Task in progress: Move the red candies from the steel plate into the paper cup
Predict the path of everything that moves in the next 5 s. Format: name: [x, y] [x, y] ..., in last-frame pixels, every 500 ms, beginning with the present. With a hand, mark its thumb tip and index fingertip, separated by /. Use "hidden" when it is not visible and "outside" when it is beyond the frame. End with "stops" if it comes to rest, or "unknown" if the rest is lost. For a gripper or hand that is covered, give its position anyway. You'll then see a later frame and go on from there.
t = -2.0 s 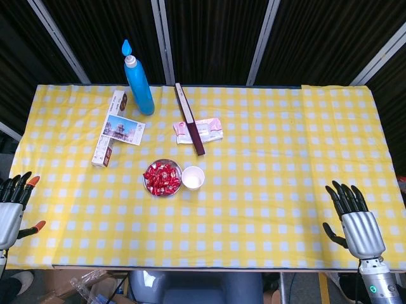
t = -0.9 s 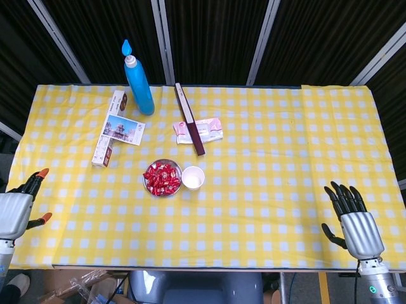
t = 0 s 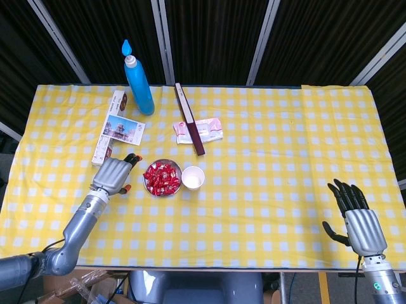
red wrapped candy: [154, 189] [154, 189] [156, 189] [155, 189] [149, 194] [140, 205] stops
red wrapped candy: [152, 180] [152, 180] hidden hidden hidden hidden [140, 189] hidden [140, 189] stops
red wrapped candy: [165, 175] [165, 175] [165, 176] [166, 178] [165, 178] [166, 168] [164, 166] [181, 168] [193, 174] [196, 178] [196, 180]
left robot hand: [130, 186]/[141, 158] [145, 191]/[157, 162] [151, 192]/[163, 167] [155, 189]/[163, 173] [157, 185]/[162, 175] [160, 173]/[165, 164] [157, 169]/[162, 160] [175, 170]/[180, 162] [187, 175]/[192, 167] [190, 178]/[196, 171] [192, 179]/[199, 172]

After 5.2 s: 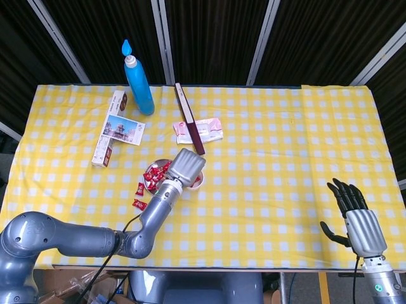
red wrapped candy: hidden hidden [176, 182] [176, 182] [176, 182] [177, 183] [178, 185] [182, 189] stops
left robot hand: [192, 179]/[200, 172] [194, 179]/[206, 165] [190, 176]/[203, 158] [162, 183]/[176, 159] [151, 191]/[165, 164] [157, 193]/[170, 166] [160, 192]/[172, 169] [159, 187]/[166, 175] [158, 183]/[165, 172] [162, 171]/[169, 162] [175, 166]/[181, 157]

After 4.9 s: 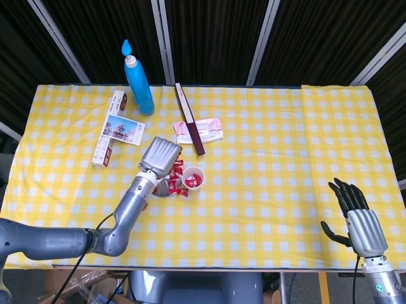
left robot hand: [172, 165]/[178, 155] [187, 170]/[194, 162] [191, 175]/[197, 167] [193, 178]/[201, 171] [193, 179]/[201, 171] [191, 180]/[202, 168] [190, 179]/[203, 164] [192, 179]/[206, 161] [191, 179]/[206, 161] [189, 176]/[204, 157] [172, 177]/[188, 156]

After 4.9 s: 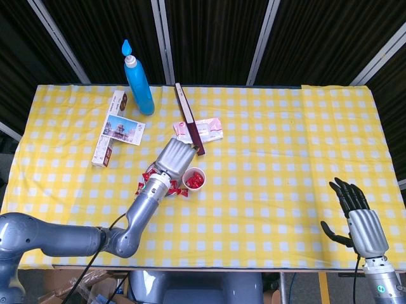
red wrapped candy: hidden [140, 205] [140, 205] [140, 205] [143, 205] [162, 195] [186, 181] [192, 180] stops
left robot hand: [180, 172]/[196, 151] [140, 197]/[154, 174] [128, 215]/[141, 196] [134, 213]/[145, 196] [141, 210]/[148, 199] [160, 198]/[166, 189] [181, 184]/[188, 172] [183, 184]/[192, 166] [159, 184]/[165, 165] [129, 190]/[131, 170] [129, 195]/[131, 174]

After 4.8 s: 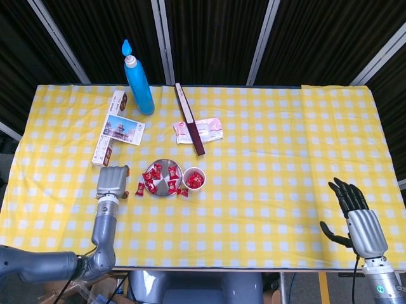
red wrapped candy: [140, 189] [141, 188] [143, 188] [141, 186] [147, 175] [188, 174] [197, 179] stops
left robot hand: [126, 194]/[128, 174] [133, 196]/[135, 176] [138, 195]/[141, 179] [138, 191]/[140, 179] [143, 179]/[145, 169] [184, 177]/[187, 167] [182, 184]/[190, 163] [162, 187]/[171, 164] [148, 189]/[158, 164] [159, 190]/[169, 167] [167, 192]/[175, 175]

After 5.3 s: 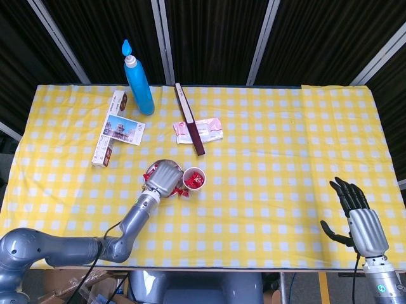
red wrapped candy: [174, 189] [171, 186] [184, 180] [192, 180] stops
left robot hand: [171, 192]/[176, 180] [168, 189]/[174, 176] [182, 182]/[188, 173] [189, 183]/[198, 170] [182, 181]/[191, 164] [169, 175]/[177, 154] [112, 187]/[114, 156] [63, 215]/[58, 173] [84, 207]/[88, 172] [139, 205]/[147, 184] [167, 206]/[176, 188]

